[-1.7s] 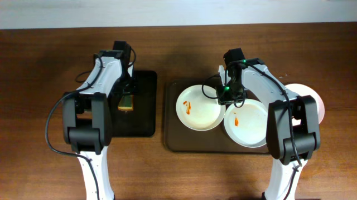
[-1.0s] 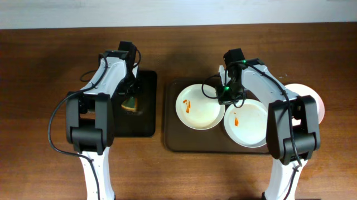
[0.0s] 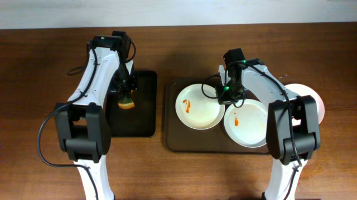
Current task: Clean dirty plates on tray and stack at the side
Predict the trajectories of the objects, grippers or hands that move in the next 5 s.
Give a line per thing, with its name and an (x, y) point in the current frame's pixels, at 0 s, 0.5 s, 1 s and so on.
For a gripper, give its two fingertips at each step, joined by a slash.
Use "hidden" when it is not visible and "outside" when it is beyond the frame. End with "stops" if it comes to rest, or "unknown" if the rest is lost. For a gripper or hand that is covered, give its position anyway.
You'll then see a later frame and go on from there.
green and yellow sponge: (126, 99) (160, 91) (187, 89) (197, 97) (201, 102) (204, 107) (203, 109) (195, 104) (183, 96) (171, 87) (186, 81)
robot's left gripper: (129, 97)/(129, 97) (151, 88)/(151, 88) (192, 87)/(192, 87) (198, 97)/(198, 97) (205, 100)/(213, 100) (204, 103)/(211, 104) (206, 106)/(206, 106) (189, 105)/(189, 105) (181, 100)/(181, 100) (169, 78)/(169, 78) (189, 77)/(189, 77)

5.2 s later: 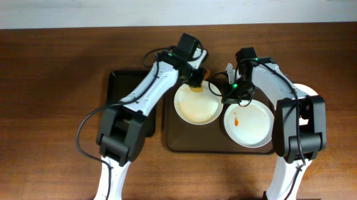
green and yellow sponge: (199, 80) (187, 89) (163, 66) (126, 103) stops
cream plate: (199, 102) (198, 101) (199, 103) (199, 103) (199, 103) (199, 106) (211, 97) (211, 94) (214, 83) (233, 80) (261, 91)
robot's left gripper: (199, 81)/(199, 81) (185, 85)/(185, 85) (150, 65)/(150, 65) (126, 100)/(126, 100) (115, 102)/(140, 103) stops
robot's right gripper: (223, 102)/(223, 102) (223, 102)/(223, 102) (223, 102)/(223, 102) (217, 102)/(230, 102) (215, 103)/(224, 102) (221, 104)/(221, 104) (234, 90)/(234, 90) (219, 88)/(219, 88) (221, 84)/(221, 84) (261, 82)/(261, 82) (330, 107)/(331, 107)

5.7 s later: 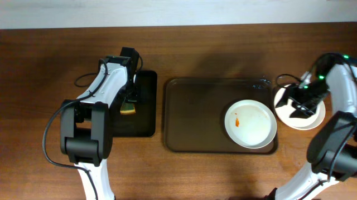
pale blue-white plate: (250, 124) (250, 124) (250, 124) (250, 124) (250, 124) (250, 124) (250, 124) (250, 124) (228, 116) (213, 111) (214, 111)
robot's right gripper: (274, 108)/(286, 116) (257, 129)/(267, 132) (267, 127)/(277, 130) (273, 138)/(274, 138) (267, 142)/(272, 144) (254, 137)/(259, 139) (270, 134)/(276, 137) (269, 139)/(272, 140) (257, 131)/(257, 131) (227, 108)/(244, 111) (232, 105)/(238, 105)

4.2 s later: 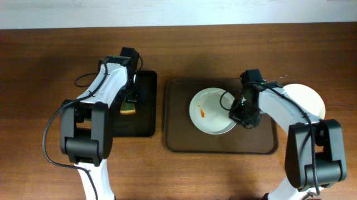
green and yellow sponge: (128, 105) (128, 105) (128, 105) (128, 105) (129, 104) (131, 102) (132, 107) (133, 104) (134, 96) (135, 88) (152, 74)
robot's left gripper: (115, 103)/(140, 103) (115, 103)/(140, 103) (115, 103)/(140, 103) (115, 103)/(140, 103) (121, 101)/(144, 101) (137, 94)/(139, 94) (126, 104)/(143, 105) (135, 99)/(136, 99) (129, 96)/(129, 96) (137, 80)/(137, 80) (134, 77)/(134, 77)
robot's right gripper: (236, 122)/(237, 122) (229, 100)/(242, 101) (235, 107)/(235, 107) (239, 112)/(244, 113) (240, 109)/(241, 109) (240, 109)/(241, 109) (240, 110)/(242, 110) (240, 108)/(241, 108) (237, 108)/(244, 109) (237, 106)/(246, 108) (232, 106)/(243, 108)

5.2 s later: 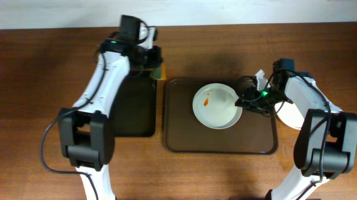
green and yellow sponge: (158, 69) (213, 98) (210, 101) (209, 103) (208, 105) (206, 100) (168, 89) (138, 95) (131, 107) stops
pale blue-white plate: (218, 106) (218, 106) (214, 108) (213, 108) (213, 108) (212, 106) (211, 107) (211, 109) (212, 109) (220, 101) (216, 94)
robot's left gripper: (162, 60)/(162, 60) (219, 90)/(219, 90) (209, 93)/(221, 97) (205, 95)/(218, 102) (212, 108)/(212, 108) (199, 96)/(199, 96) (179, 75)/(179, 75) (131, 101)/(131, 101) (118, 107)/(142, 104) stops
robot's right gripper: (236, 105)/(246, 109) (234, 108)/(244, 112) (231, 110)/(236, 112) (235, 111)/(235, 111) (235, 111)/(235, 111) (235, 111)/(235, 111) (234, 111)/(235, 111) (230, 110)/(238, 112) (236, 115)/(236, 115) (246, 95)/(246, 95) (217, 85)/(217, 85)

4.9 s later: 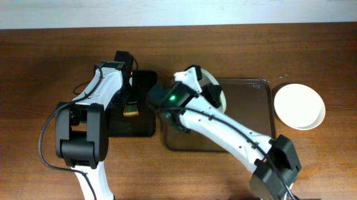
pale blue-white plate: (210, 92) (240, 101) (241, 108) (242, 111) (242, 111) (238, 110) (269, 91) (307, 104) (300, 106) stops
robot's right gripper: (219, 88)/(219, 88) (254, 87)/(255, 87) (283, 98)/(293, 105) (244, 112)/(255, 114) (258, 122)/(266, 124) (261, 119)/(261, 119) (309, 97)/(309, 97) (317, 106)/(329, 121) (227, 97)/(250, 99) (241, 89)/(272, 83) (298, 142)/(351, 133)

